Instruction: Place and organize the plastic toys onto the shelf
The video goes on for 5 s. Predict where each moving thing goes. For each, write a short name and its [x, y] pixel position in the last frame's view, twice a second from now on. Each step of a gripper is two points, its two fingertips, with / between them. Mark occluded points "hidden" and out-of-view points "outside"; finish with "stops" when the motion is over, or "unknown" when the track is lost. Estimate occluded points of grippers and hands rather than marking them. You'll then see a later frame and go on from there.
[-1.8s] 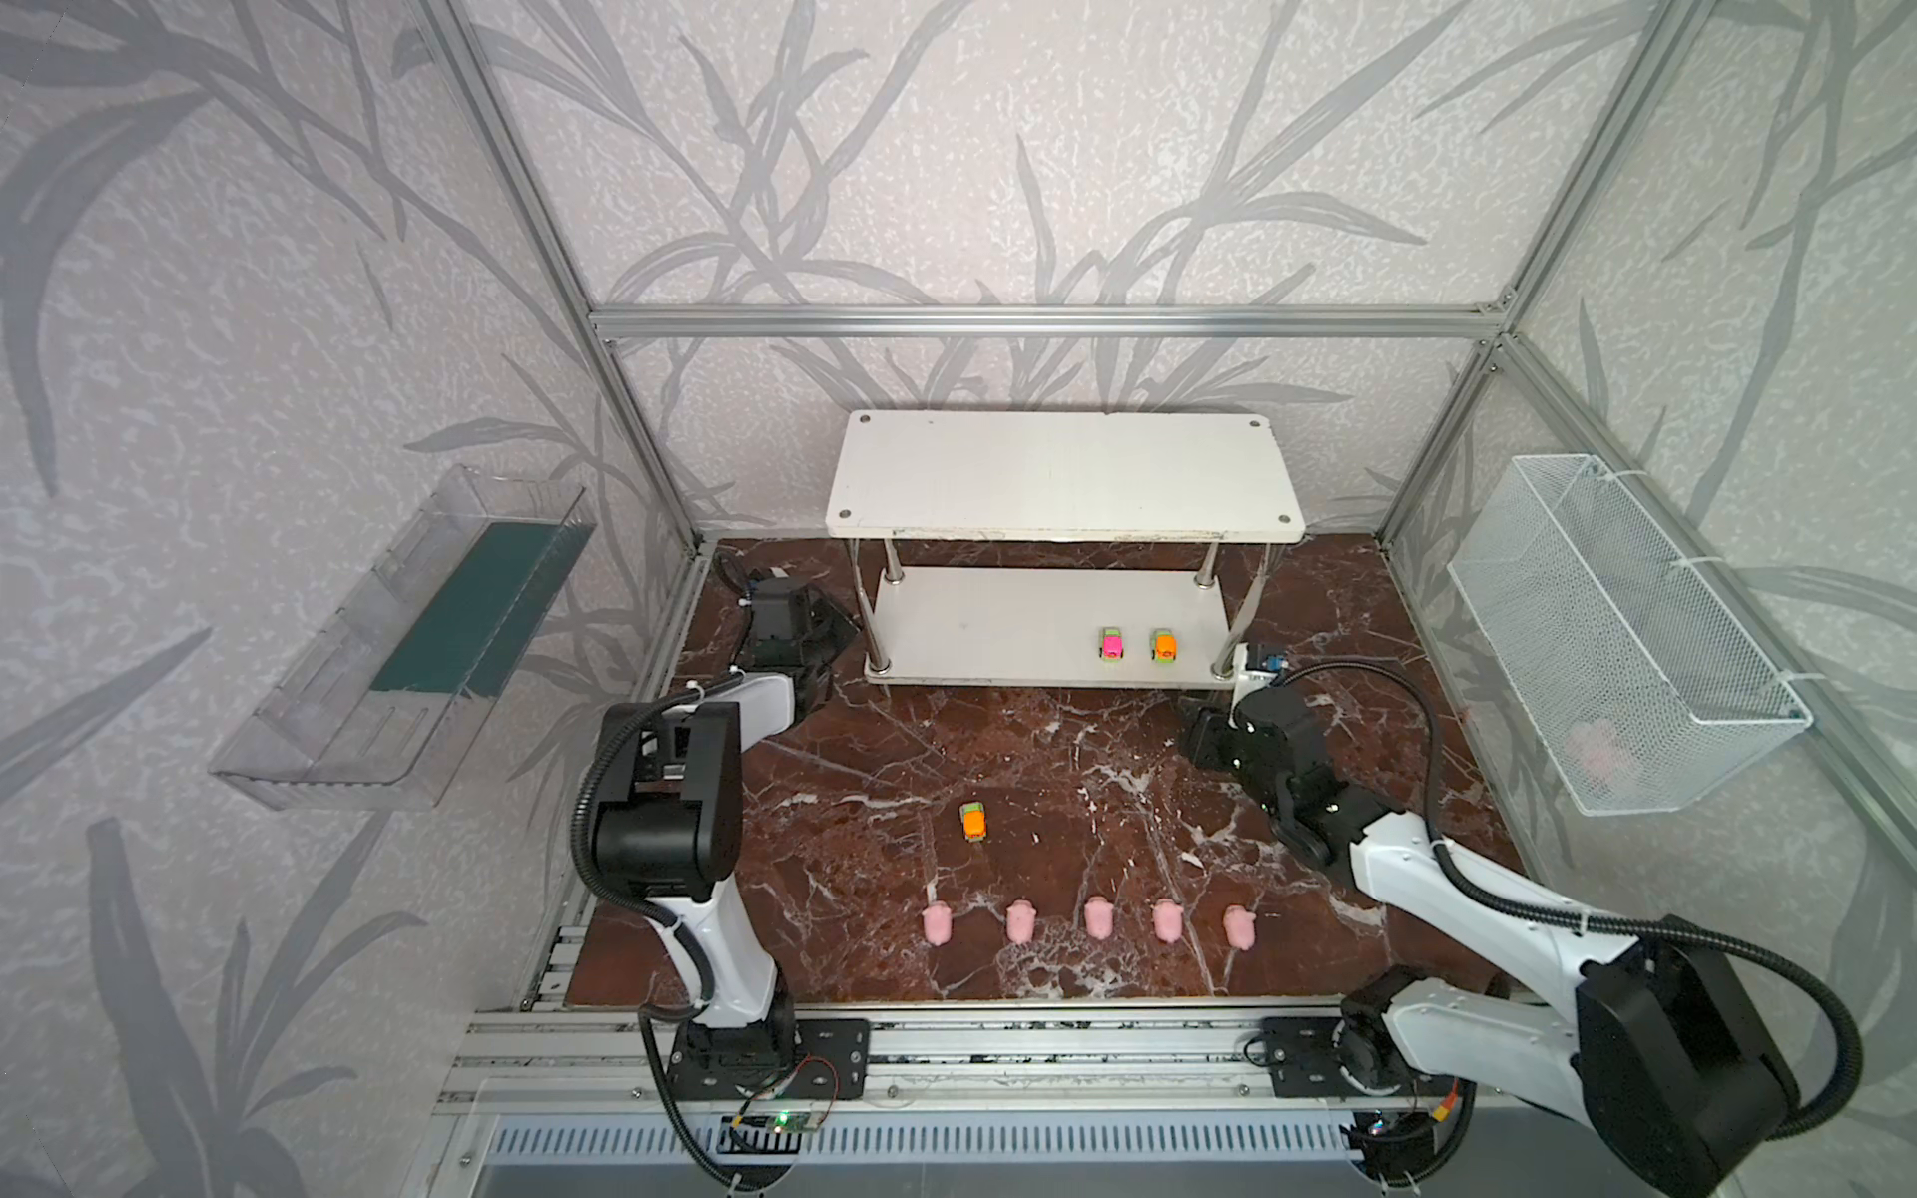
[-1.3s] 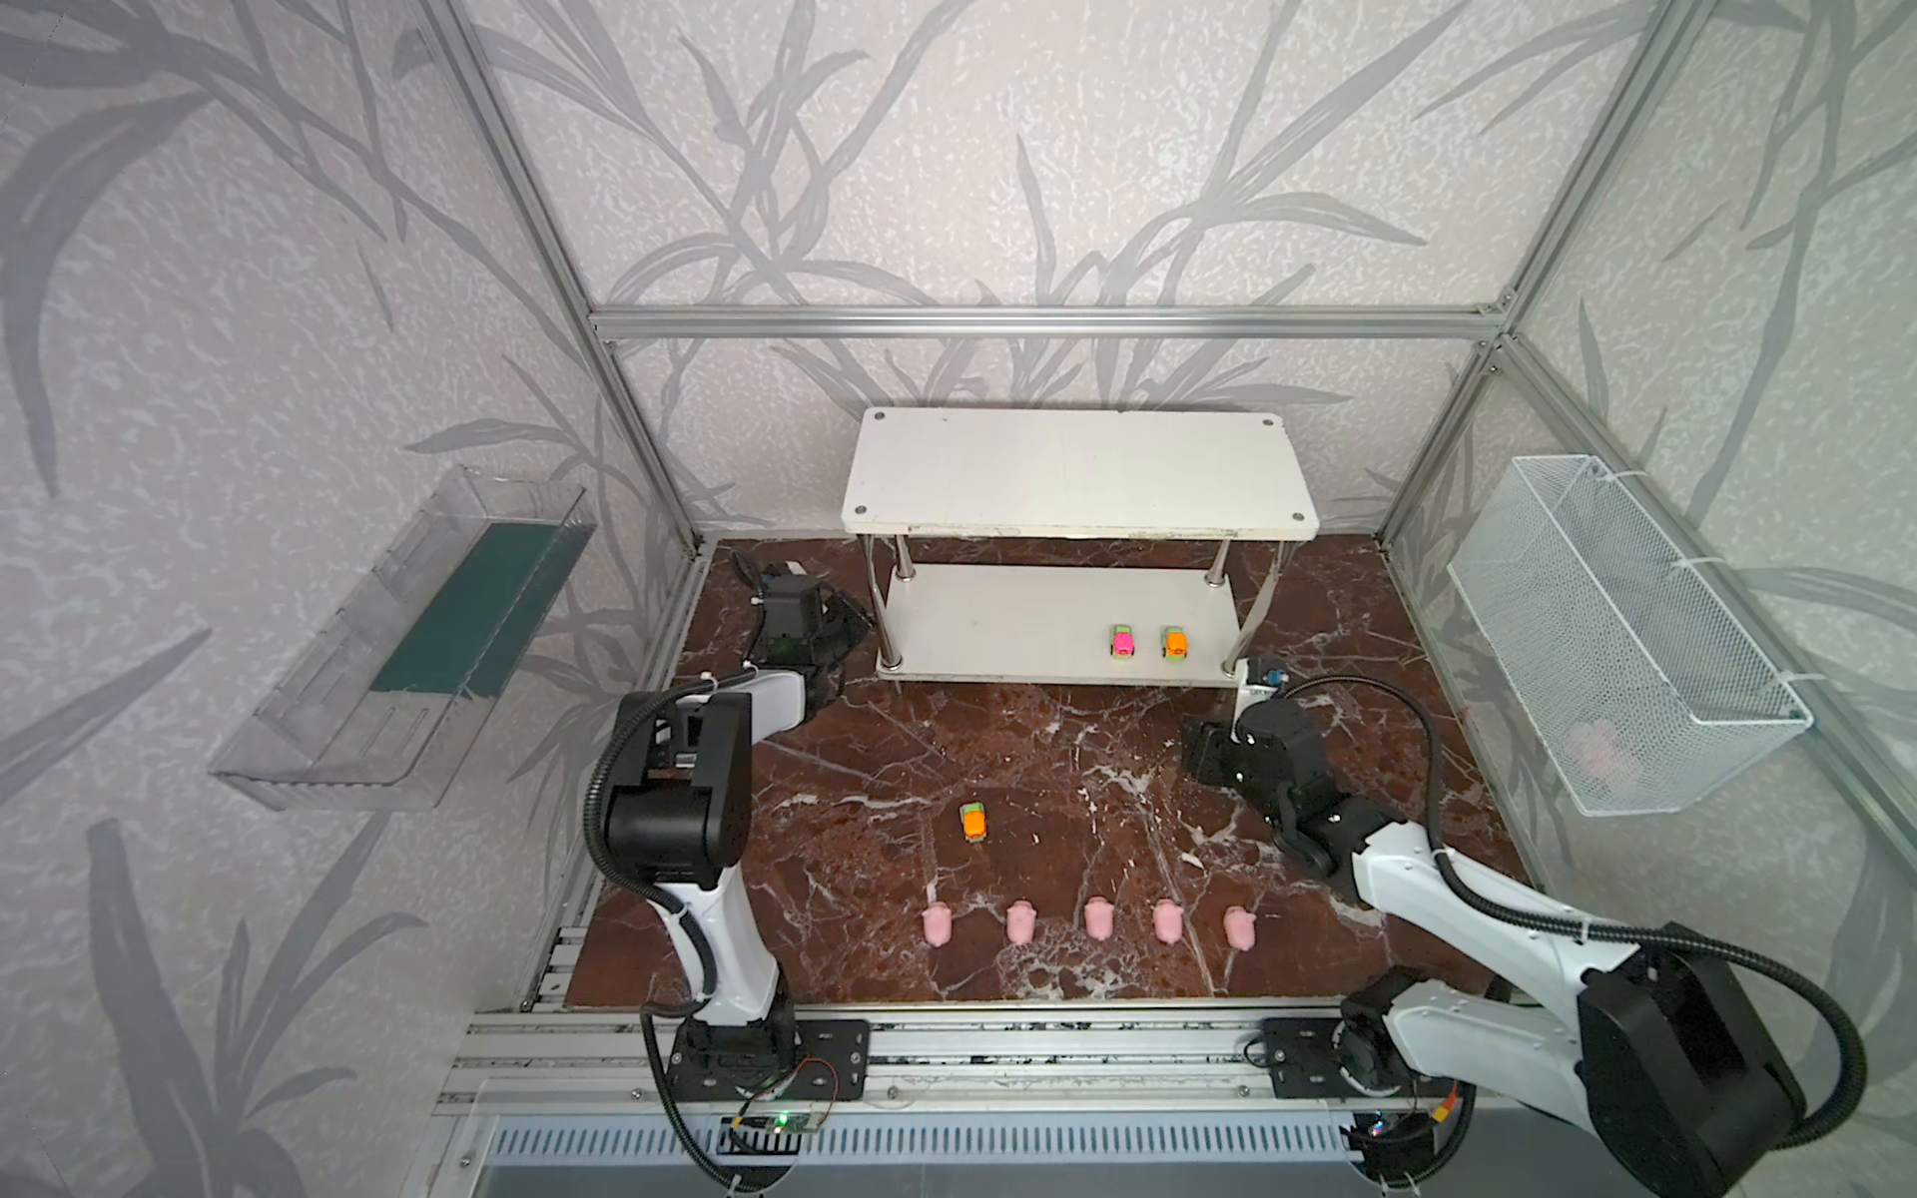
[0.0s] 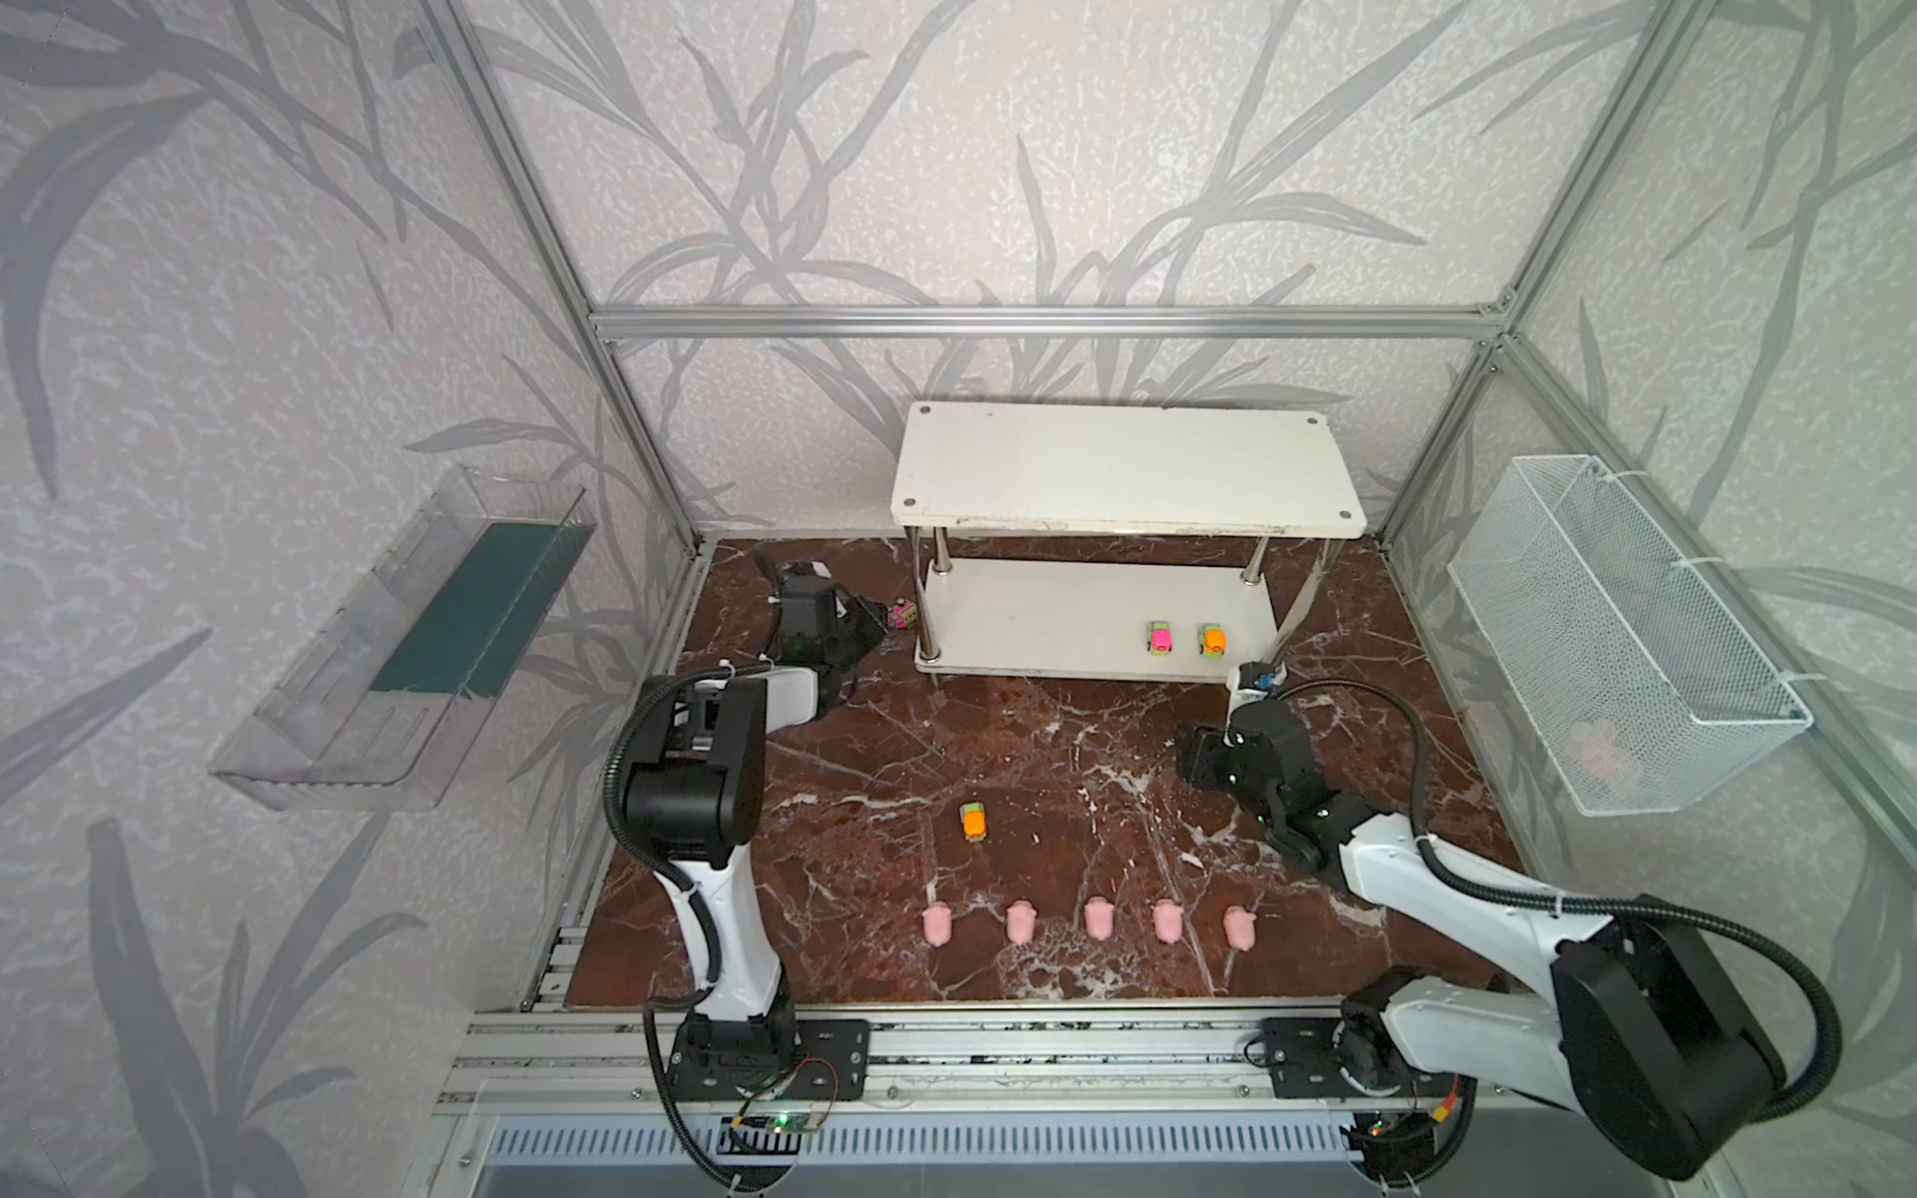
green and pink toy car: [902, 614] [902, 614] hidden hidden hidden hidden hidden [887, 675] [875, 722] hidden hidden
robot's left gripper: [879, 614]/[887, 607] [861, 604]/[895, 589] [861, 631]/[902, 617] [868, 609]/[909, 596] [878, 607]/[922, 596] [887, 609]/[922, 602] [893, 615]/[919, 609] [882, 661]/[908, 653] [866, 748]/[894, 735] [858, 782]/[892, 766] [878, 765]/[901, 754]

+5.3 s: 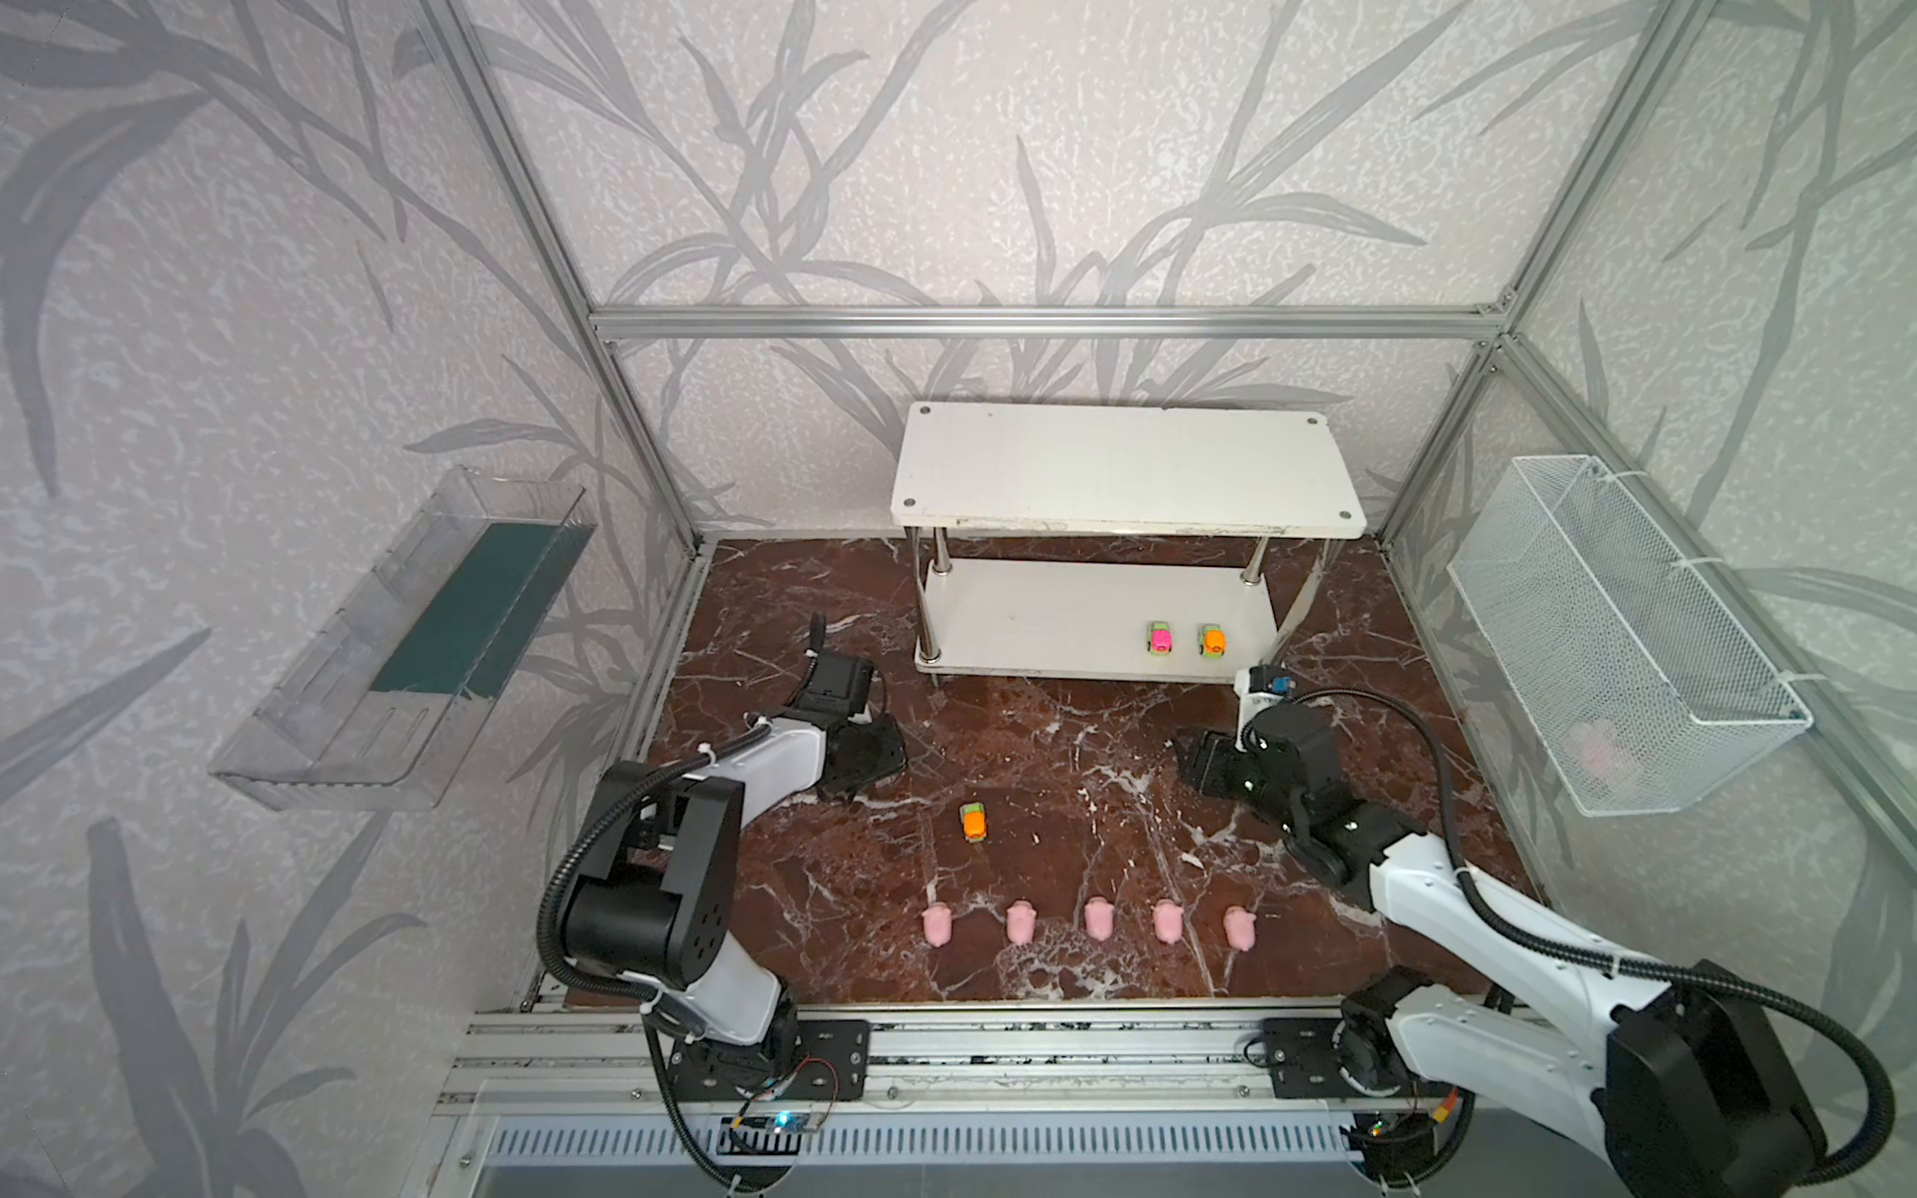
green and pink toy car: hidden hidden [964, 755] [1069, 800] [1081, 797] [1081, 797] [1080, 793] [1078, 788] [1078, 788] [1078, 788] hidden
robot's left gripper: [882, 766]/[908, 754] [898, 763]/[915, 756] [966, 744]/[979, 737] [1072, 789]/[1083, 784] [1088, 792]/[1099, 785] [1087, 791]/[1103, 785] [1069, 781]/[1090, 776] [1016, 760]/[1044, 754] [983, 737]/[995, 736] [964, 725]/[964, 725] [958, 730]/[958, 730]
robot's right gripper: [1176, 733]/[1214, 740] [1171, 735]/[1210, 742] [1142, 732]/[1176, 731] [1147, 764]/[1180, 762] [1150, 775]/[1184, 774] [1149, 779]/[1183, 779] [1147, 779]/[1180, 779] [1150, 780]/[1186, 778] [1111, 826]/[1132, 818] [1093, 836]/[1093, 835] [1085, 816]/[1085, 816]

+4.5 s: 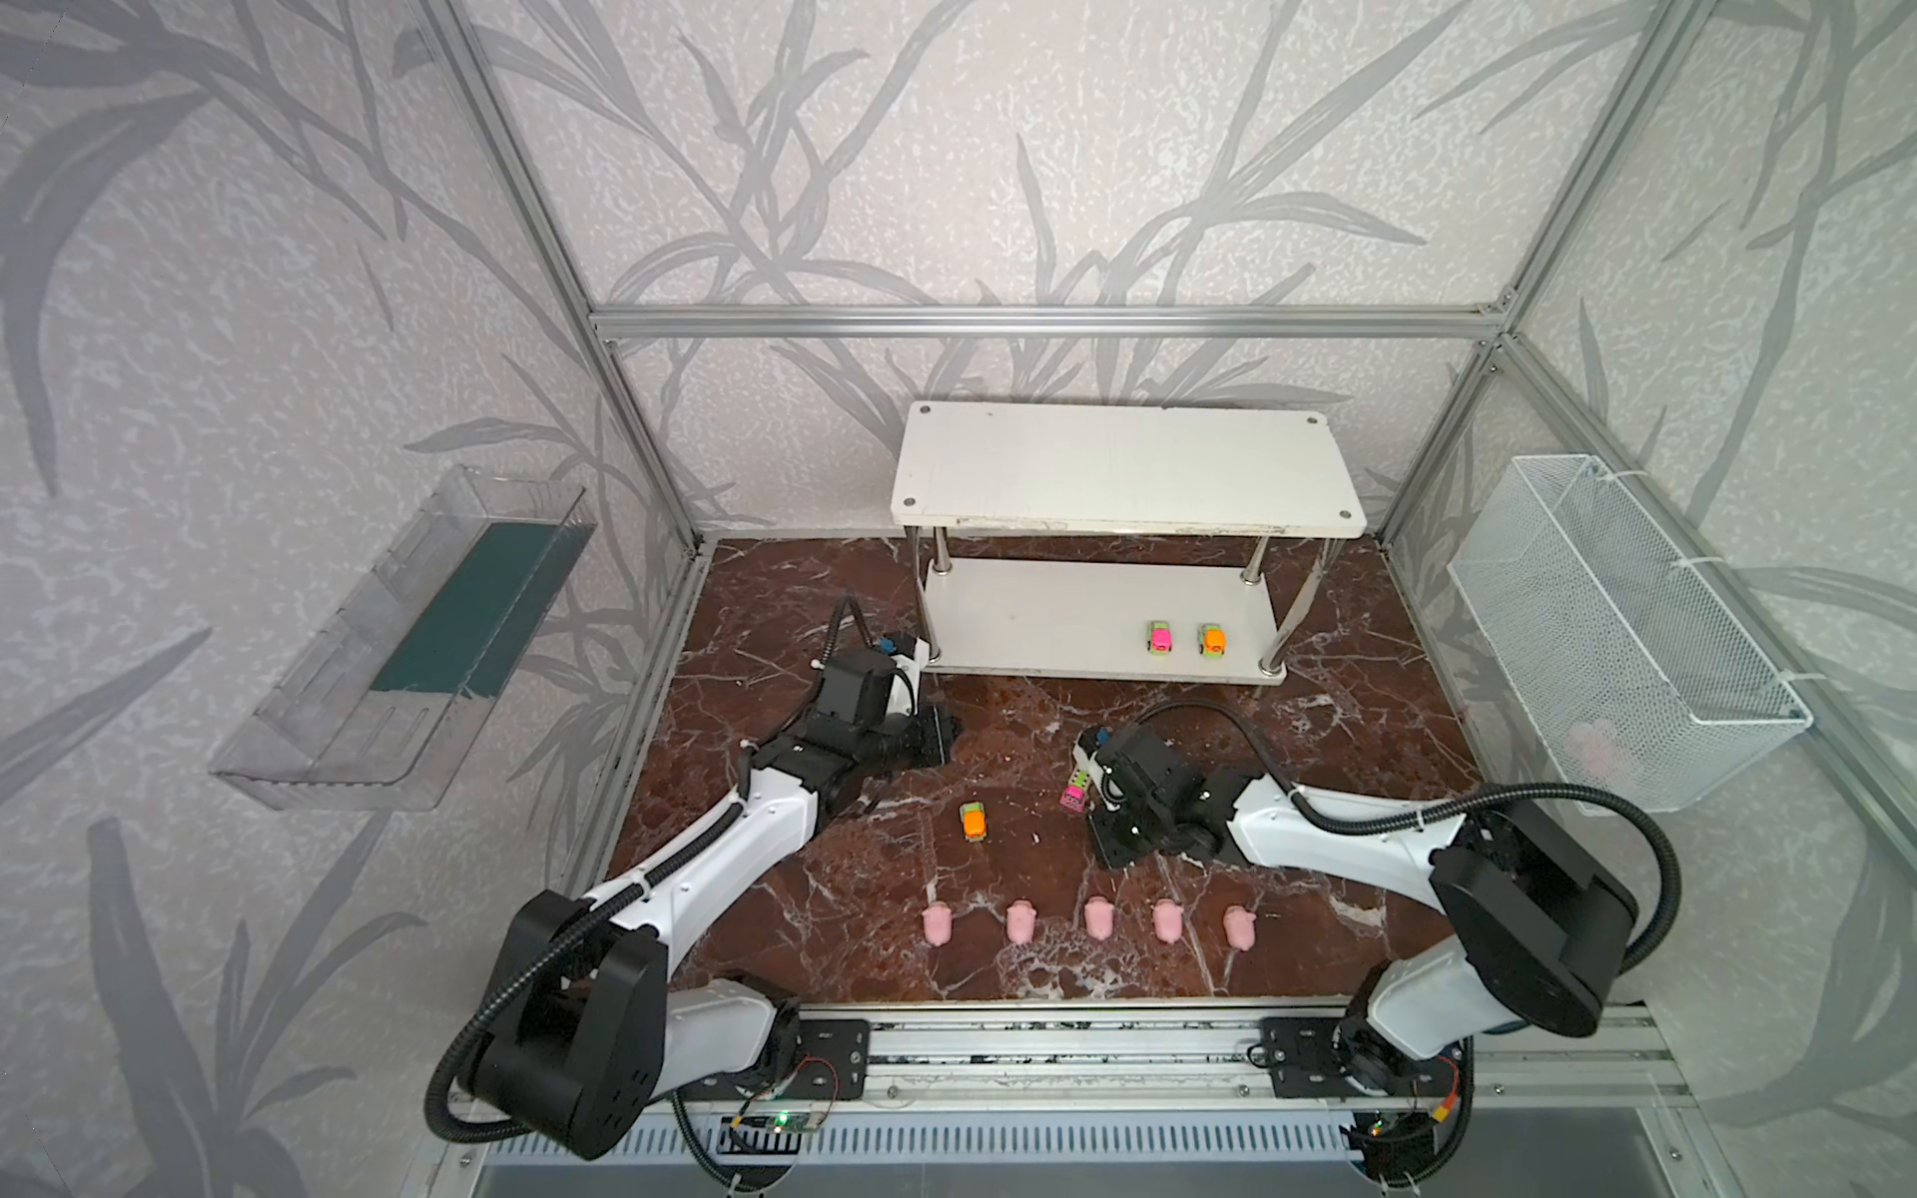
robot's left gripper: [964, 726]/[964, 726] [958, 730]/[958, 730] [958, 729]/[958, 729] [961, 732]/[961, 732] [962, 731]/[962, 731] [963, 734]/[963, 734] [965, 736]/[965, 736] [983, 755]/[1003, 754] [1036, 784]/[1074, 787] stops
robot's right gripper: [1092, 834]/[1092, 834] [1083, 814]/[1083, 814] [1052, 789]/[1052, 788] [1064, 740]/[1097, 725] [1049, 769]/[1083, 748] [1045, 791]/[1076, 770] [1027, 820]/[1057, 797] [1050, 764]/[1083, 744] [1172, 738]/[1216, 736] [1196, 747]/[1241, 751] [1192, 751]/[1235, 755]

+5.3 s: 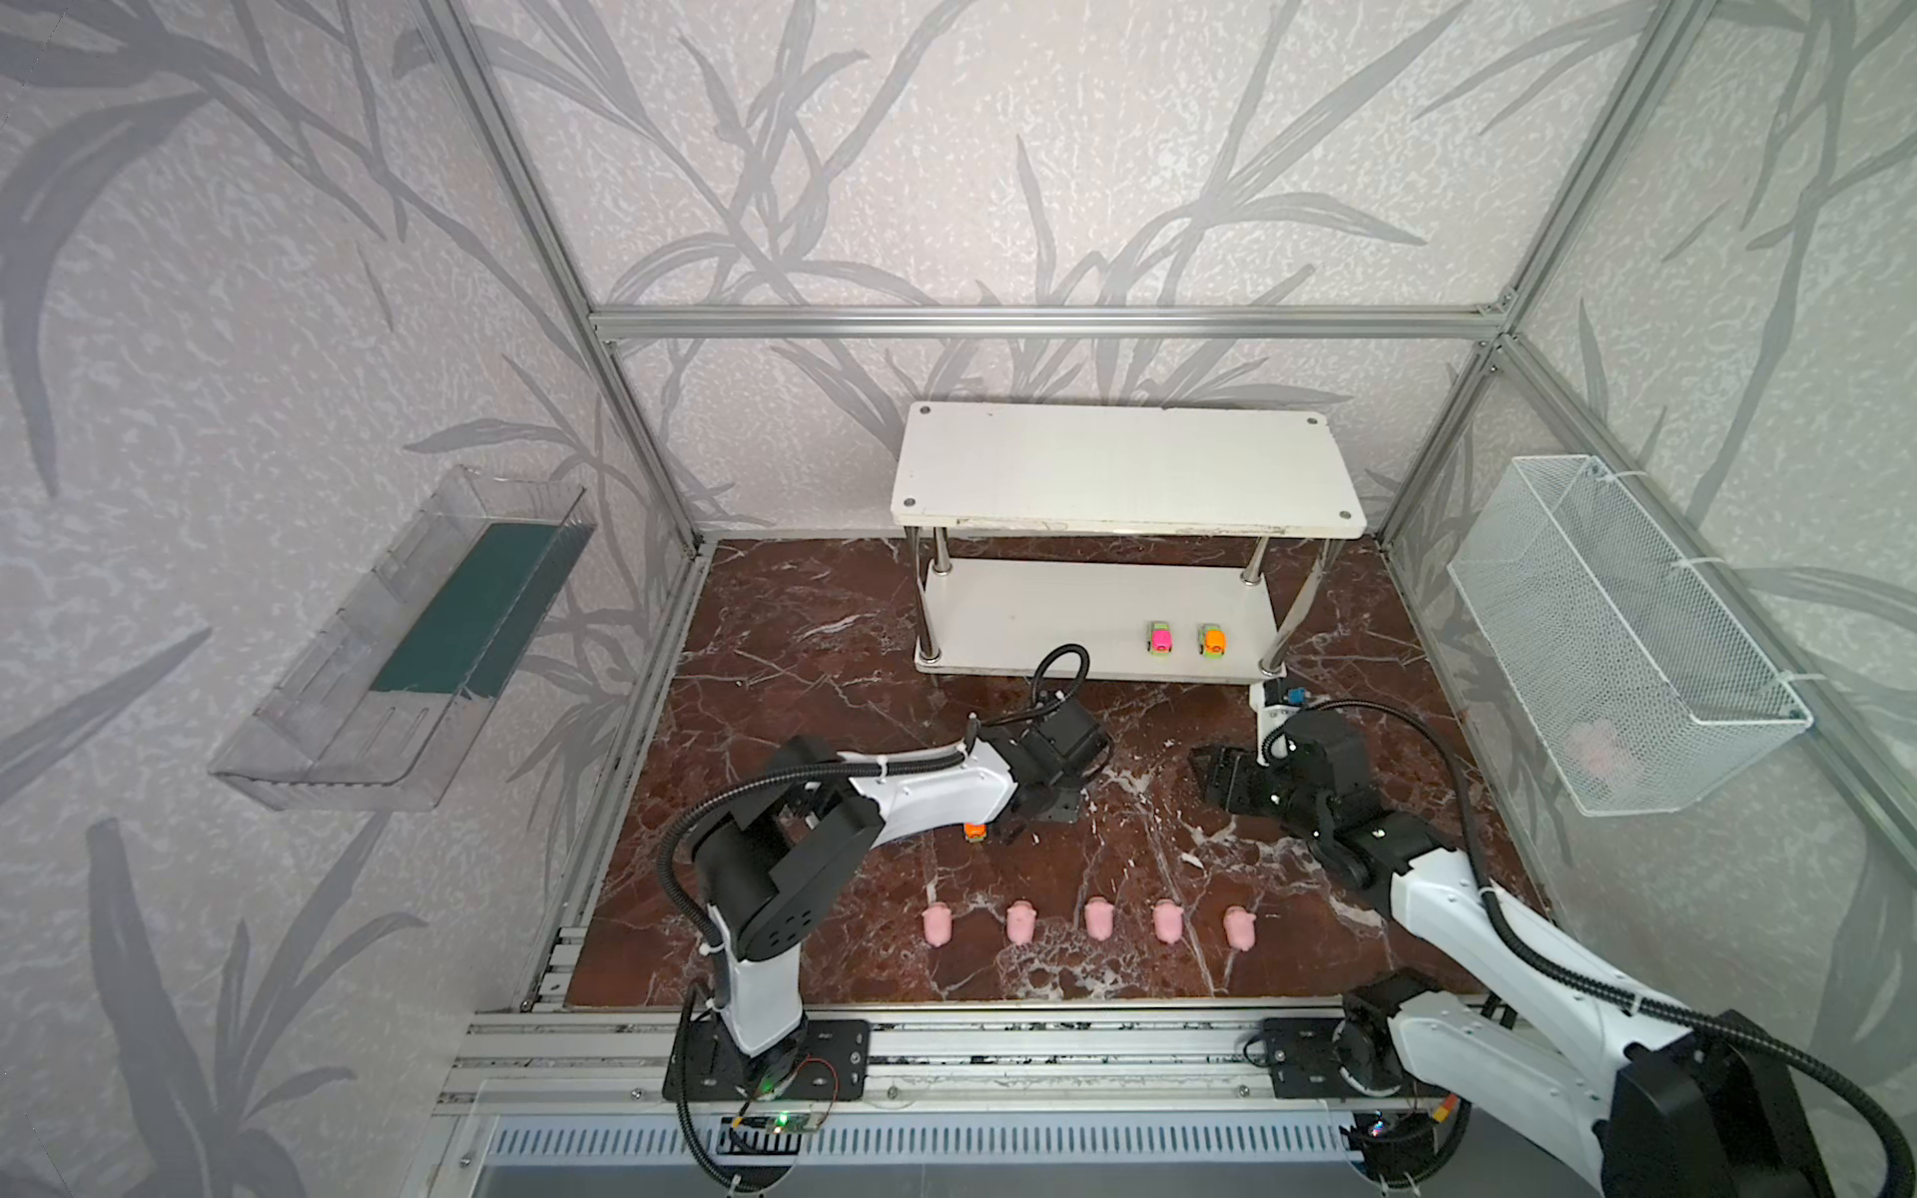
robot's left gripper: [1029, 790]/[1064, 793] [1033, 790]/[1059, 792] [1041, 782]/[1057, 784] [1070, 717]/[1085, 719] [1042, 767]/[1058, 769] [1035, 772]/[1052, 774] [1068, 727]/[1086, 730] [1064, 735]/[1082, 737] [1066, 736]/[1084, 738] [1064, 747]/[1082, 748] [1059, 758]/[1077, 760]
robot's right gripper: [1191, 754]/[1234, 759] [1192, 757]/[1235, 762] [1193, 757]/[1236, 763] [1196, 754]/[1238, 760] [1184, 762]/[1224, 769] [1144, 780]/[1179, 785] [1092, 806]/[1124, 809] [1068, 783]/[1096, 789] [1059, 775]/[1086, 780] [1069, 761]/[1097, 768] [1078, 763]/[1108, 770]

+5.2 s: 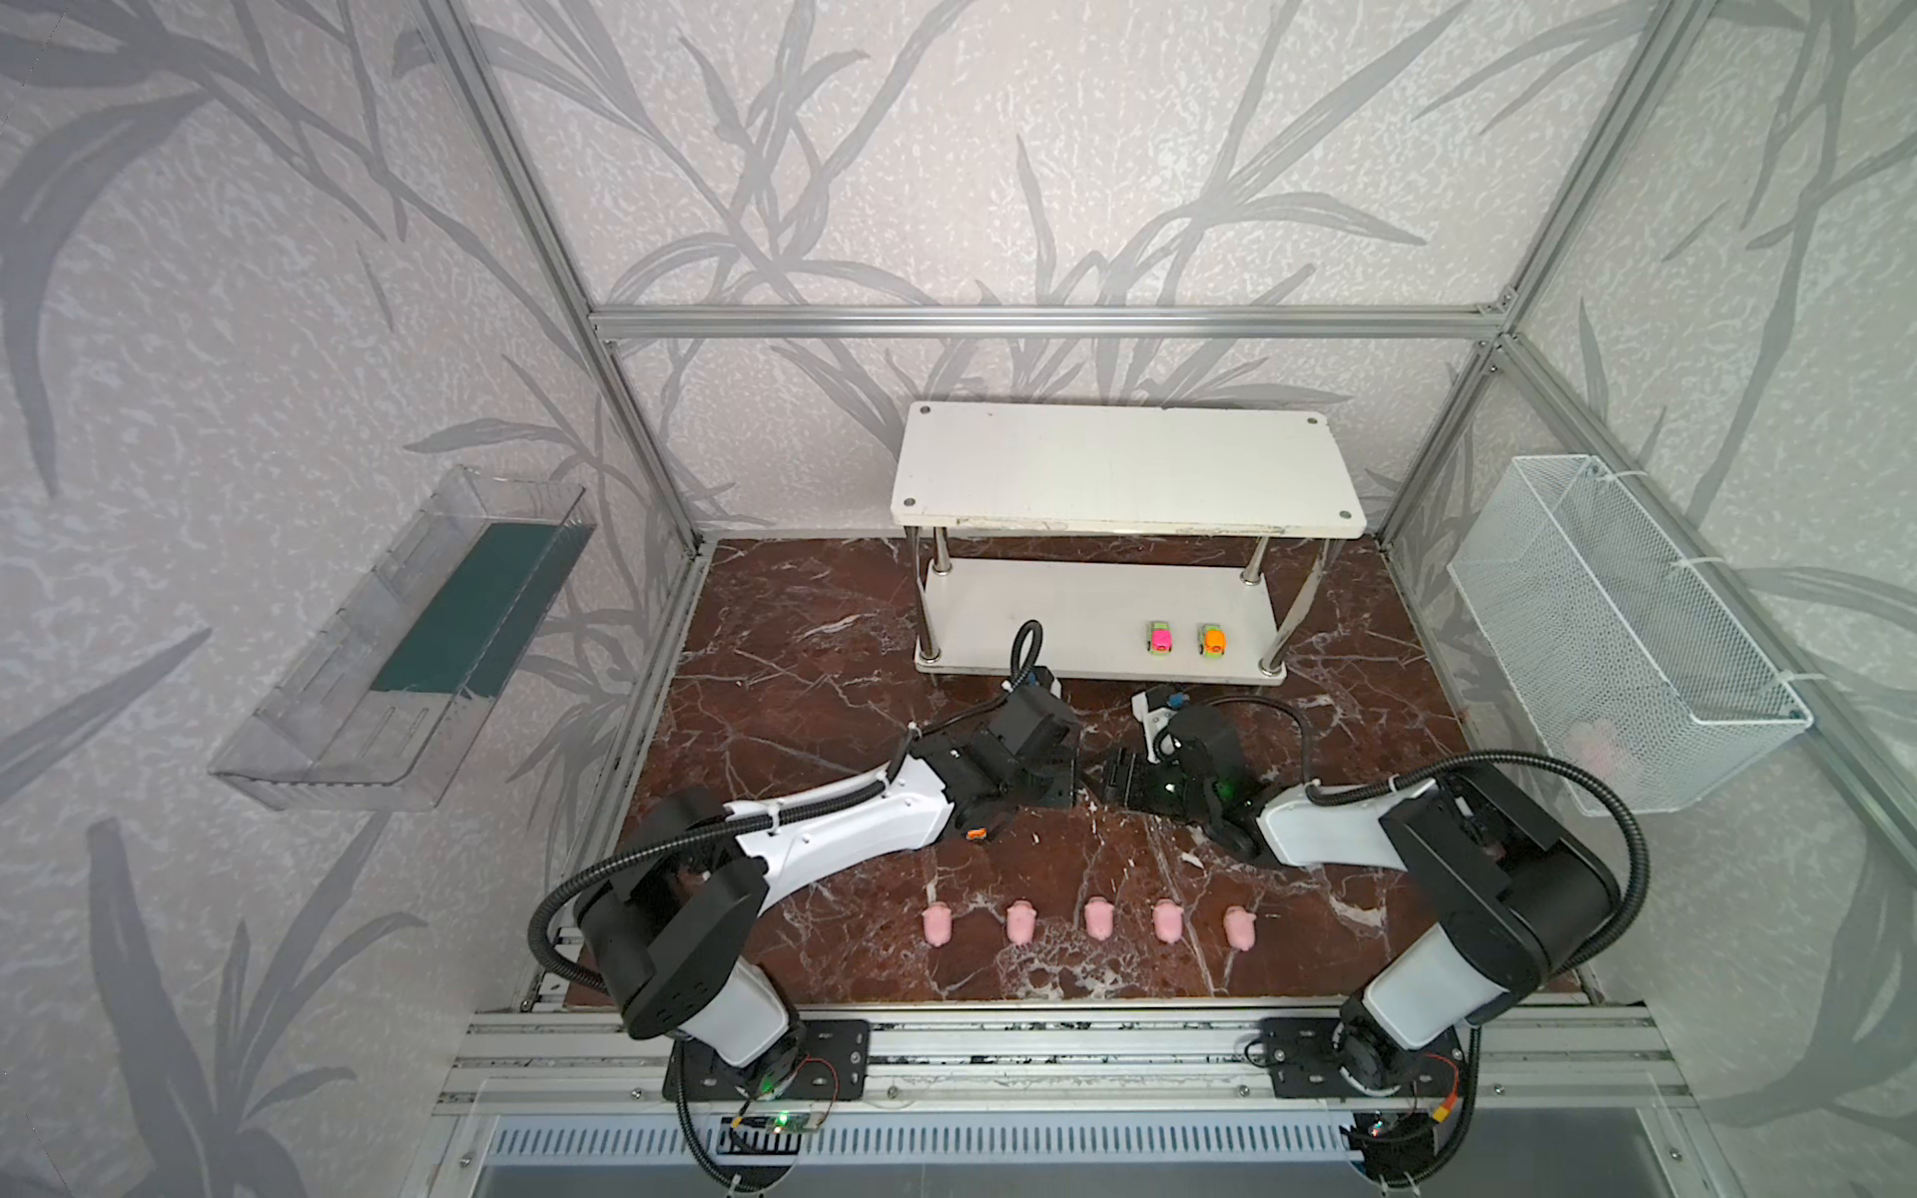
robot's right gripper: [1078, 770]/[1108, 777] [1083, 780]/[1113, 786] [1069, 808]/[1101, 812] [1053, 785]/[1084, 789] [1057, 760]/[1088, 765] [1057, 757]/[1087, 761] [1094, 758]/[1125, 765] [1120, 765]/[1152, 773] stops

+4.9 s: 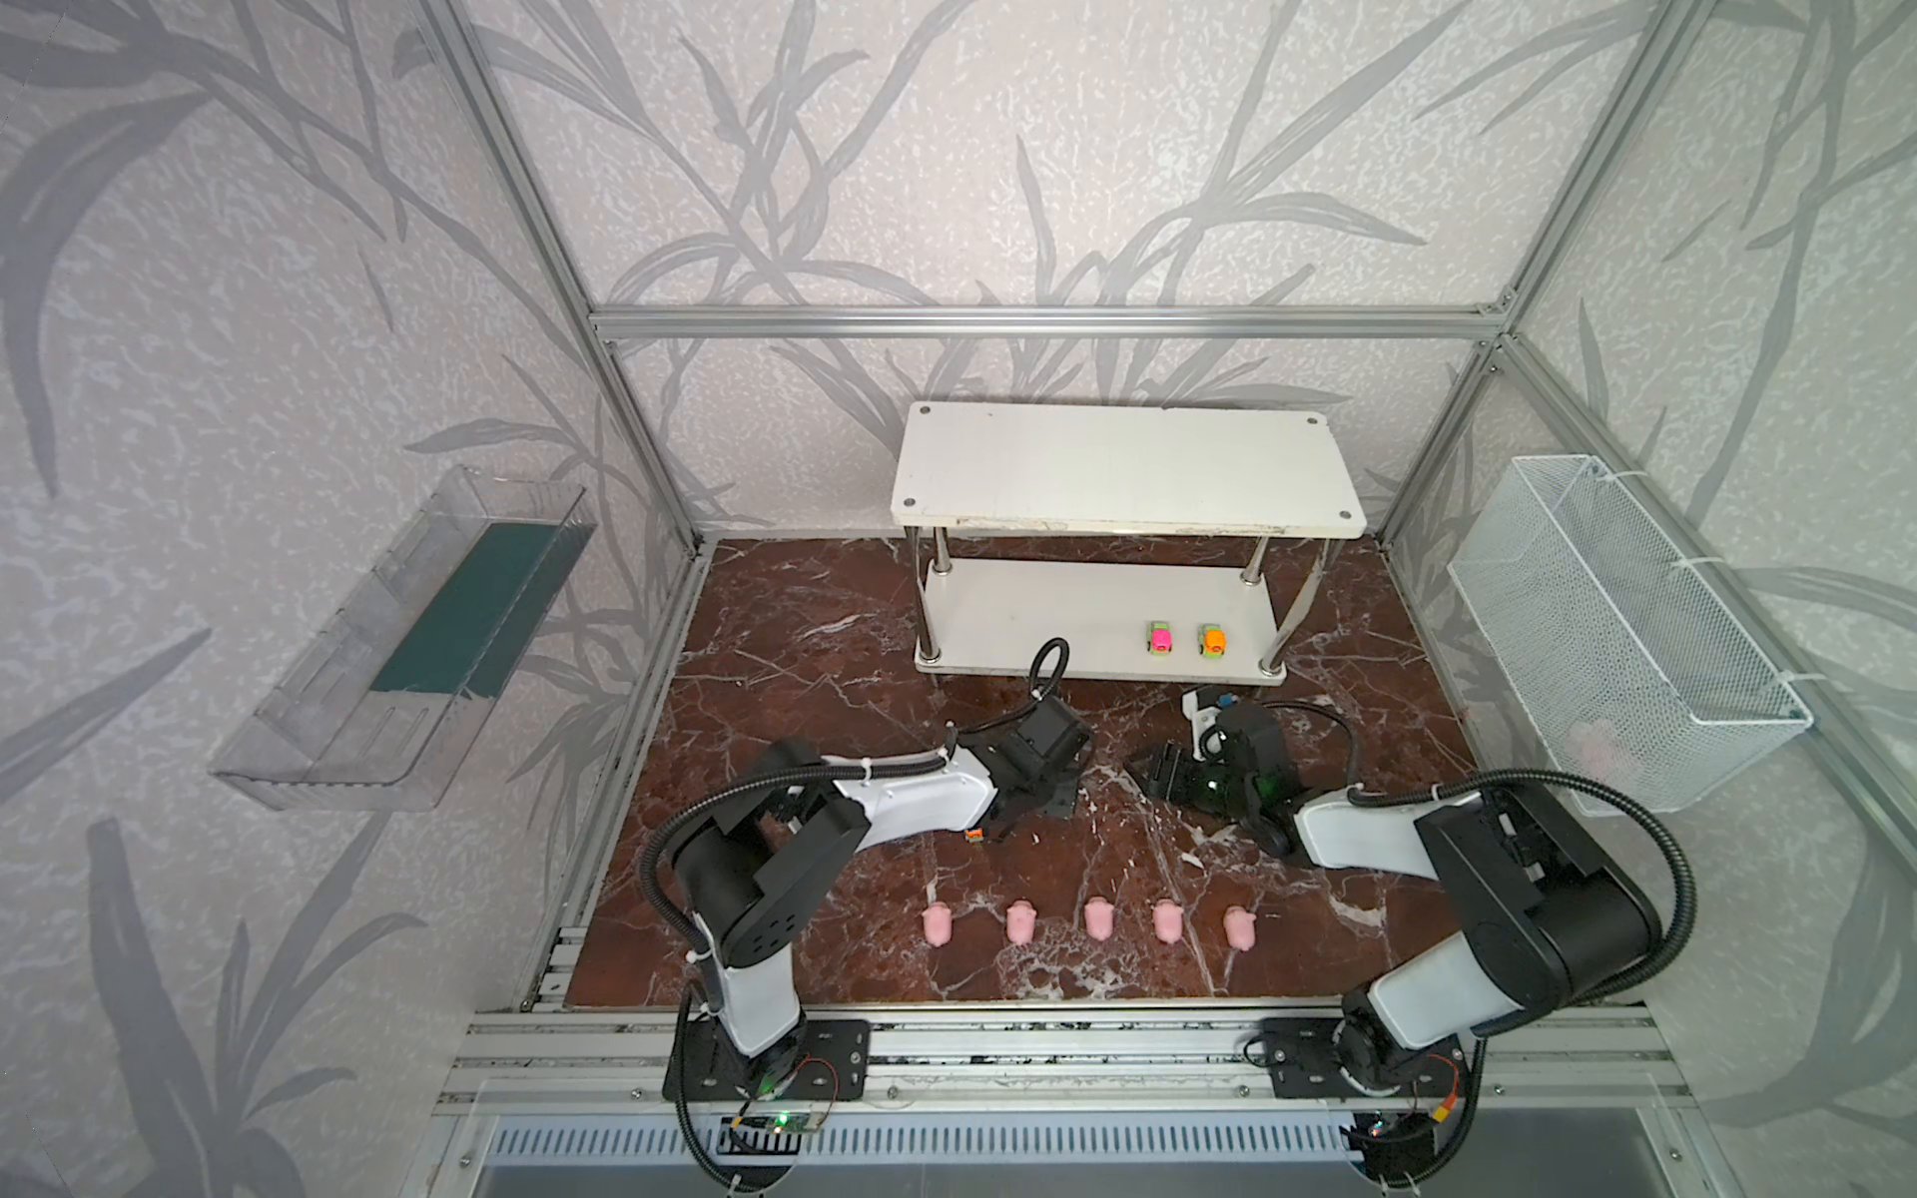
robot's left gripper: [1047, 781]/[1062, 783] [1074, 709]/[1088, 711] [1080, 671]/[1093, 674] [1088, 653]/[1101, 655] [1084, 649]/[1097, 650] [1072, 638]/[1085, 639] [1065, 635]/[1087, 635] [1063, 639]/[1096, 641] [1052, 646]/[1090, 651] [983, 767]/[1028, 765] [945, 825]/[995, 815]
robot's right gripper: [1126, 763]/[1156, 773] [1150, 744]/[1181, 751] [1200, 758]/[1237, 764] [1210, 765]/[1248, 772] [1209, 771]/[1248, 778] [1204, 774]/[1242, 781] stops

